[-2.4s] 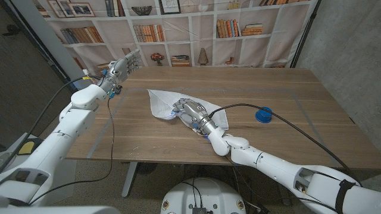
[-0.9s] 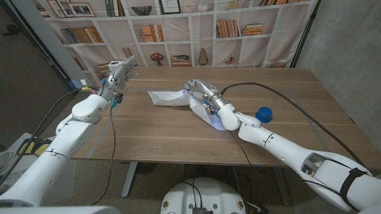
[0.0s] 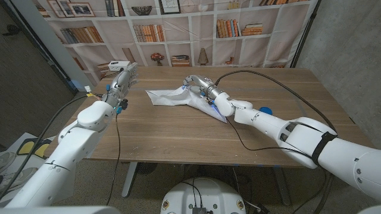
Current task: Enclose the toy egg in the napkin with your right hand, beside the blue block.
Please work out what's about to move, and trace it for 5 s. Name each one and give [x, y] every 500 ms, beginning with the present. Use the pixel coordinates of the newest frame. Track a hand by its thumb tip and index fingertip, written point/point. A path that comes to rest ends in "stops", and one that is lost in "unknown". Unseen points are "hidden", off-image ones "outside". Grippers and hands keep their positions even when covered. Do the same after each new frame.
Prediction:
left robot hand: [132, 68]/[136, 62] [134, 66]/[139, 60] [136, 64]/[142, 57] [137, 63]/[144, 56] [138, 62]/[146, 54] [138, 61]/[147, 53] [139, 60]/[148, 51] stops
right robot hand: [186, 88]/[183, 86] [195, 91]/[193, 88] [202, 89]/[200, 83] [207, 86]/[207, 78] [211, 85]/[214, 76] [211, 90]/[214, 79] [210, 98]/[212, 84] [210, 105]/[212, 92] [210, 112]/[212, 98] [212, 116]/[214, 103] [214, 119]/[216, 107]

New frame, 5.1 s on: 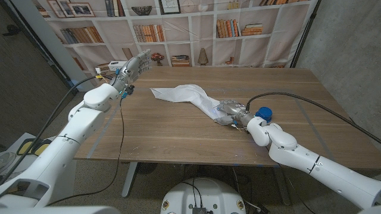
white cloth napkin: [193, 99] [193, 99] [193, 99] [193, 97] [191, 96] [189, 95] [187, 95] [184, 96] [183, 96] stops
left robot hand: [139, 58]/[150, 49] [140, 58]/[151, 48] [140, 58]/[152, 48] [141, 58]/[152, 48] [140, 59]/[151, 49] [138, 61]/[147, 53] [136, 63]/[142, 56] [134, 65]/[139, 59] stops
right robot hand: [214, 120]/[216, 108] [220, 116]/[221, 107] [225, 113]/[223, 107] [225, 102]/[222, 97] [223, 91]/[220, 88] [213, 87]/[210, 83] [204, 82]/[201, 79] [196, 82]/[193, 78] [191, 87]/[188, 83] [186, 93]/[184, 87] [186, 88]/[185, 79]

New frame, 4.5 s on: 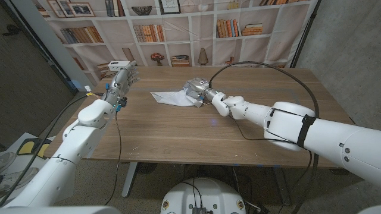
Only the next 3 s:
right robot hand: [186, 93]/[184, 87] [186, 88]/[185, 79] [186, 84]/[187, 70] [188, 70]/[189, 61] [194, 63]/[194, 56] [207, 63]/[206, 54] [220, 63]/[219, 53]

